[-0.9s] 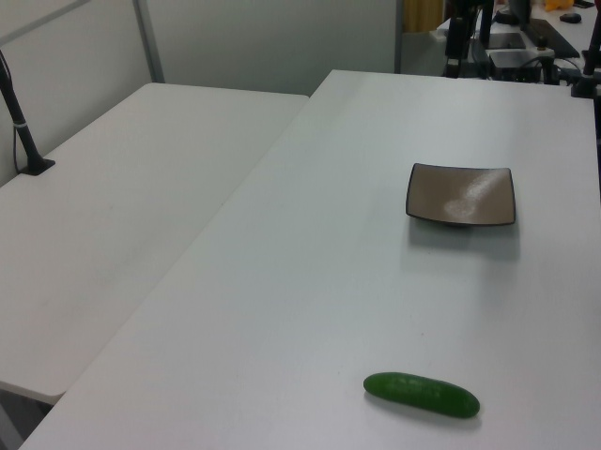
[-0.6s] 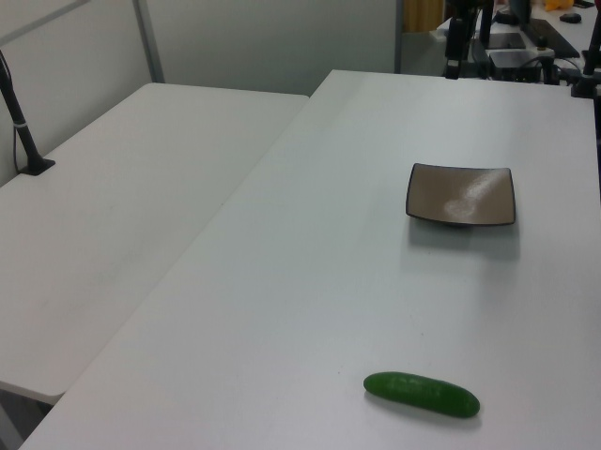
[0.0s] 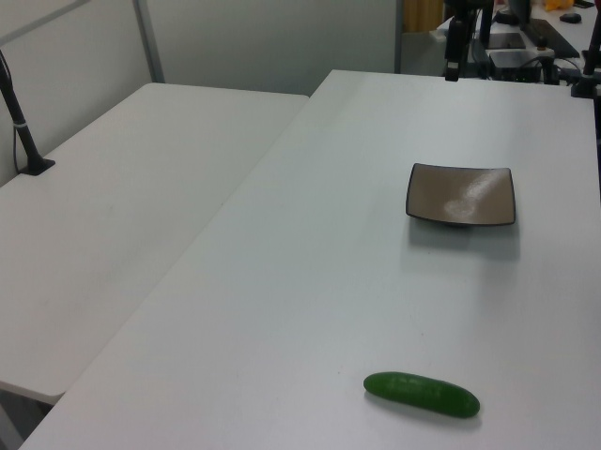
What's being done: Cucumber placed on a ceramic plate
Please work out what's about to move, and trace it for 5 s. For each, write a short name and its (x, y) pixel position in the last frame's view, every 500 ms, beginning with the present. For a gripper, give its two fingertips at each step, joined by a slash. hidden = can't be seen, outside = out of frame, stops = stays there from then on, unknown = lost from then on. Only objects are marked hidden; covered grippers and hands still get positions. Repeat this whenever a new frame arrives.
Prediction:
green cucumber: (422, 393) (422, 393) (422, 393) (422, 393) (422, 393) (422, 393) (422, 393) (419, 391) (416, 372) (439, 245) (463, 137)
gripper: (461, 64)/(452, 83) (456, 87)/(452, 107) (462, 137)/(466, 161) (438, 231)/(438, 262) (426, 313)/(423, 349) (422, 362)/(421, 402) (417, 369)/(417, 408) (417, 383)/(417, 404) (413, 373)/(413, 393) (429, 233)/(427, 248) (473, 127)/(475, 138)

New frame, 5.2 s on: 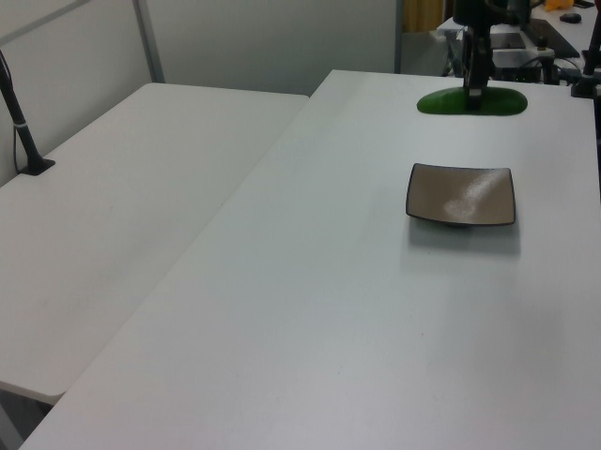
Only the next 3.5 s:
green cucumber: (472, 101) (476, 117) (471, 154) (460, 184) (456, 192) stops
gripper: (469, 102)/(472, 111) (475, 111)/(476, 121) (469, 155)/(469, 166) (456, 186)/(455, 197) (457, 182)/(455, 199) (460, 142)/(455, 165) (477, 70)/(466, 89) (471, 61)/(458, 77)

